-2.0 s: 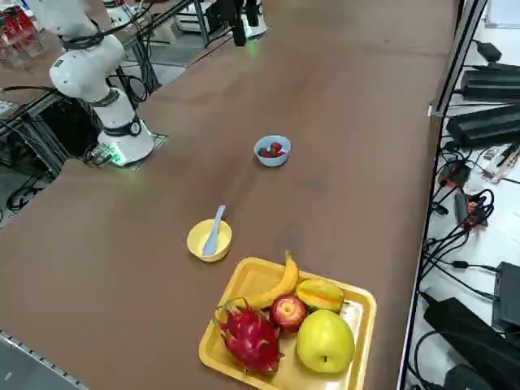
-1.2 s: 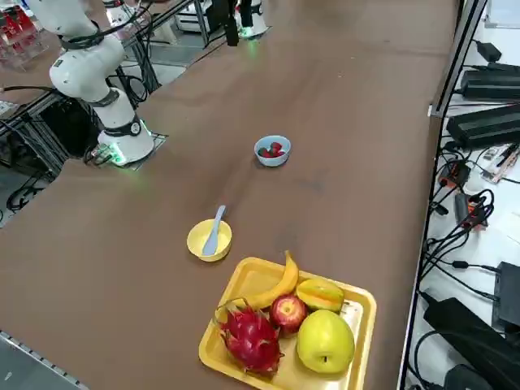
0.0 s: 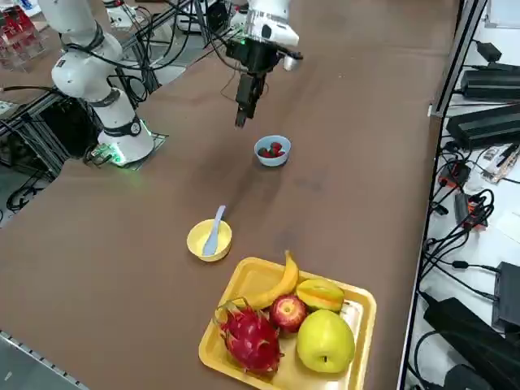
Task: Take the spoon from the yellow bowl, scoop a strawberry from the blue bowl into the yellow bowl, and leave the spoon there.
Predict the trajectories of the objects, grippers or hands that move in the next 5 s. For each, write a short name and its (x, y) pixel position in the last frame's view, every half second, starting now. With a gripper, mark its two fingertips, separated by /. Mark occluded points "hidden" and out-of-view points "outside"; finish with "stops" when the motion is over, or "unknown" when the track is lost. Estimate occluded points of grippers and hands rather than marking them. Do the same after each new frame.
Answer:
gripper: (239, 125)/(249, 118) (240, 149)/(252, 148) (237, 167)/(248, 170) (231, 182)/(240, 187) (223, 193)/(233, 199) (218, 200)/(227, 208) (215, 204)/(222, 214) (214, 207)/(220, 217) stops

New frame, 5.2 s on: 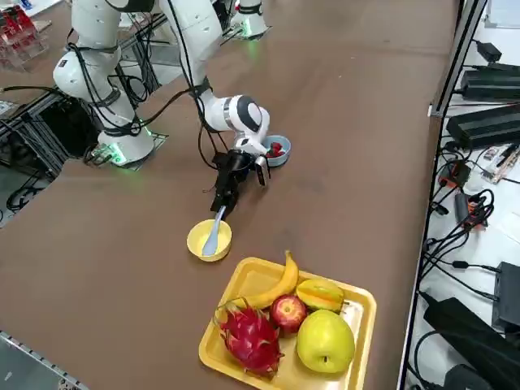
light blue plastic spoon: (213, 234) (213, 234) (213, 234) (213, 235) (215, 231) (219, 227) (222, 214) (227, 196) (238, 181) (247, 167) (256, 155)
gripper: (214, 211)/(219, 220) (216, 212)/(220, 220) (215, 213)/(219, 220) (216, 214)/(218, 218) (220, 214)/(221, 216) (227, 208)/(228, 210) (230, 192)/(231, 194) (235, 174)/(235, 175) (246, 158)/(247, 159) (252, 147)/(254, 147) (260, 135)/(262, 134)

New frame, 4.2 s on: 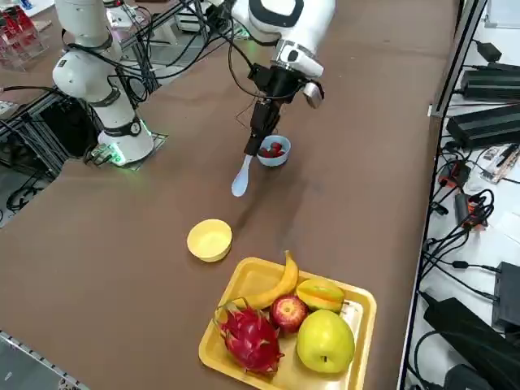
light blue plastic spoon: (243, 174) (252, 161) (261, 148) (270, 136) (272, 131) (275, 126) (279, 121) (281, 118) (283, 116) (285, 120) (285, 124)
gripper: (249, 153)/(251, 153) (256, 141)/(258, 141) (263, 129)/(265, 129) (271, 118)/(273, 118) (274, 114)/(276, 113) (275, 111)/(278, 110) (278, 105)/(280, 105) (280, 103)/(283, 102) (278, 101)/(281, 101) (282, 107)/(286, 106) (278, 109)/(282, 109)

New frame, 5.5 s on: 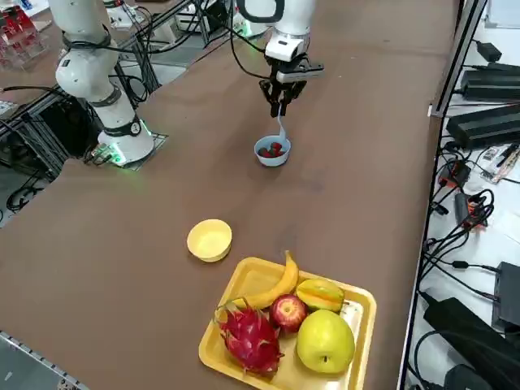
light blue plastic spoon: (281, 128) (282, 132) (283, 134) (284, 136) (283, 137) (283, 137) (282, 138) (282, 139) stops
gripper: (276, 115)/(279, 115) (275, 119)/(279, 118) (275, 121)/(278, 120) (276, 122)/(279, 121) (275, 124)/(278, 123) (276, 125)/(279, 125) (275, 126)/(278, 126) (275, 128)/(278, 128) (274, 129)/(277, 128) (273, 129)/(276, 128) (270, 129)/(273, 128)

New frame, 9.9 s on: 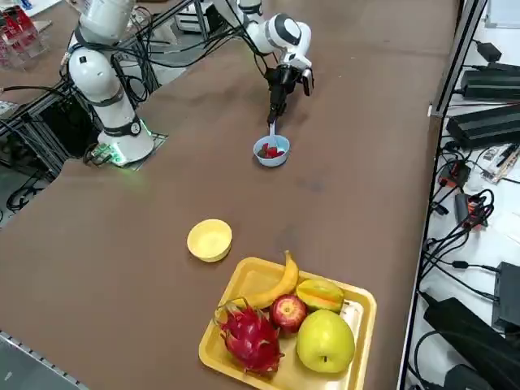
light blue plastic spoon: (272, 138) (274, 139) (273, 136) (271, 133) (270, 130) (267, 125) (264, 121) (251, 137) (234, 159) (221, 182) (208, 205)
red strawberry: (272, 152) (273, 152) (272, 148) (271, 145) (269, 141) (265, 137) (261, 133) (247, 150) (229, 174) (216, 196) (204, 219)
gripper: (270, 124)/(271, 125) (272, 125)/(273, 126) (271, 122)/(272, 124) (270, 120)/(271, 122) (270, 112)/(270, 114) (267, 106)/(267, 108) (267, 99)/(268, 102) (254, 106)/(255, 108) (239, 134)/(240, 137) (221, 169)/(222, 170) (213, 184)/(214, 184)

